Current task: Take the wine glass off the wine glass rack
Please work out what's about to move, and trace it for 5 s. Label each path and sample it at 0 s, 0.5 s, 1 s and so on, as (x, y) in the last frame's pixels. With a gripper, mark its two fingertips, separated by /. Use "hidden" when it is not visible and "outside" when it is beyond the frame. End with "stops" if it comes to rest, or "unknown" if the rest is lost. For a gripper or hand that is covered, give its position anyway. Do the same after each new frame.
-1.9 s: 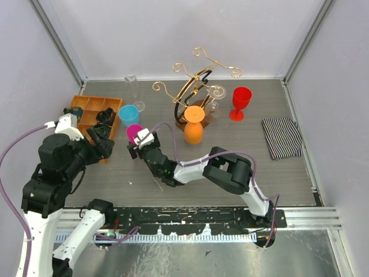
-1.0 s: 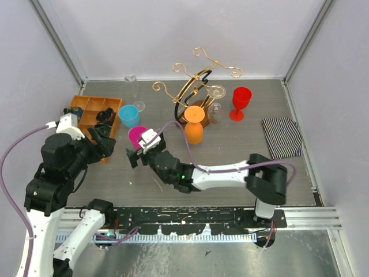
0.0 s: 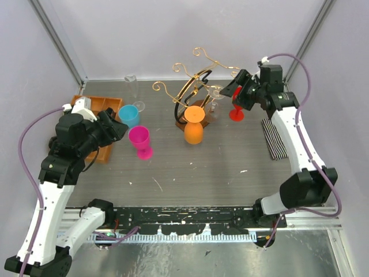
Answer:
clear wine glass: (214, 106) (214, 105) (218, 103) (220, 101) (220, 100) (224, 101) (224, 98) (219, 95) (220, 97) (227, 100) (231, 96)
orange goblet: (194, 125) (194, 125) (194, 125) (194, 125) (195, 124) (196, 125) (202, 125) (206, 125) stops
robot's left gripper: (113, 130)/(127, 125) (123, 127)/(134, 123) (131, 122)/(140, 118) (131, 123)/(140, 119) (131, 123)/(141, 119) (132, 125)/(141, 122) (132, 126)/(141, 122) (133, 127)/(142, 123) (133, 127)/(143, 123) (141, 122)/(150, 117) (161, 91)/(172, 87)
robot's right gripper: (220, 92)/(232, 101) (214, 94)/(223, 103) (217, 96)/(219, 98) (219, 94)/(221, 96) (220, 91)/(220, 92) (226, 93)/(226, 93) (228, 86)/(229, 87) (218, 83)/(218, 84) (221, 90)/(221, 90) (229, 97)/(229, 98) (225, 104)/(225, 104)

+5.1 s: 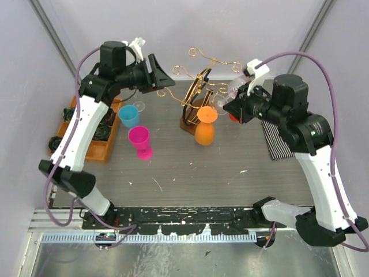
clear wine glass: (231, 94) (204, 100) (196, 97) (193, 98) (191, 100) (190, 103) (188, 105) (183, 109) (181, 109) (181, 109) (178, 109)
robot's left gripper: (164, 87)/(174, 83) (178, 81)/(187, 76) (183, 91)/(191, 87) (188, 102)/(197, 99) (188, 106)/(196, 103) (188, 111)/(196, 108) (191, 111)/(198, 107) (192, 112)/(200, 106) (191, 108)/(199, 103) (190, 108)/(198, 103) (186, 107)/(195, 103)
robot's right gripper: (225, 105)/(225, 105) (200, 122)/(200, 121) (192, 124)/(193, 123) (188, 127)/(188, 127) (186, 131)/(186, 130) (185, 134)/(185, 134) (185, 135)/(185, 134) (178, 138)/(178, 137) (177, 137)/(177, 136) (178, 137)/(178, 136) (174, 145)/(179, 127)

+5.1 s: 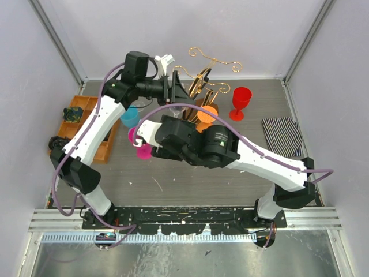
clear wine glass: (178, 109) (168, 133) (174, 141) (183, 144) (190, 148) stops
orange goblet: (206, 125) (206, 125) (206, 125) (206, 125) (206, 125) (206, 125) (206, 125) (206, 125) (214, 118) (220, 114) (221, 107)
robot's left gripper: (185, 107)/(194, 104) (174, 123)/(185, 124) (177, 127)/(190, 132) (186, 131)/(199, 140) (189, 135)/(203, 143) (187, 133)/(203, 141) (179, 130)/(196, 139) (171, 127)/(189, 136) (170, 129)/(188, 138) (167, 129)/(186, 138) (165, 130)/(184, 139)
robot's right gripper: (172, 144)/(178, 125) (206, 90)/(236, 78) (218, 89)/(243, 88) (217, 92)/(241, 91) (217, 94)/(241, 93) (217, 95)/(241, 94) (221, 102)/(241, 105) (209, 118)/(217, 121) (212, 115)/(212, 115) (221, 109)/(221, 110) (223, 100)/(224, 101)

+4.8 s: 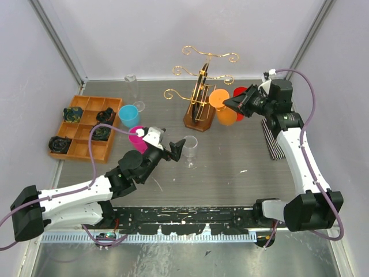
orange goblet: (223, 107) (216, 106) (215, 114) (236, 123) (274, 155) (281, 160) (283, 159) (284, 153) (278, 149) (270, 148) (263, 150)
robot's left gripper: (166, 129)/(185, 138) (165, 128)/(184, 137) (167, 123)/(187, 132) (159, 123)/(181, 131) (150, 126)/(171, 133) (139, 129)/(160, 135) (124, 132)/(144, 136) (121, 134)/(141, 138) (111, 136)/(130, 140) stops
robot's right gripper: (225, 102)/(225, 102) (220, 101)/(220, 101) (218, 110)/(218, 110) (234, 118)/(234, 118) (261, 148)/(261, 148) (262, 156)/(262, 156) (263, 159)/(263, 159) (262, 160)/(262, 160) (255, 159)/(255, 159) (250, 162)/(253, 160) (244, 162)/(250, 158)

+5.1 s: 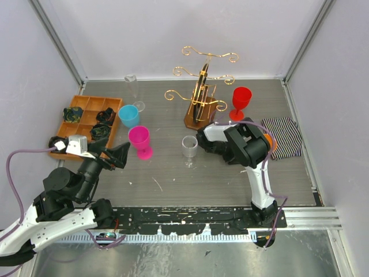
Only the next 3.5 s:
robot's left gripper: (108, 138)/(128, 141) (108, 138)/(128, 142) (110, 139)/(131, 142) (111, 139)/(131, 142) (112, 139)/(132, 142) (111, 135)/(134, 137) (116, 117)/(140, 117) (121, 98)/(143, 95)
robot's right gripper: (243, 162)/(249, 158) (235, 163)/(241, 159) (222, 163)/(230, 161) (217, 172)/(226, 171) (215, 179)/(224, 179) (210, 155)/(219, 155) (207, 107)/(218, 108) (216, 82)/(228, 84)

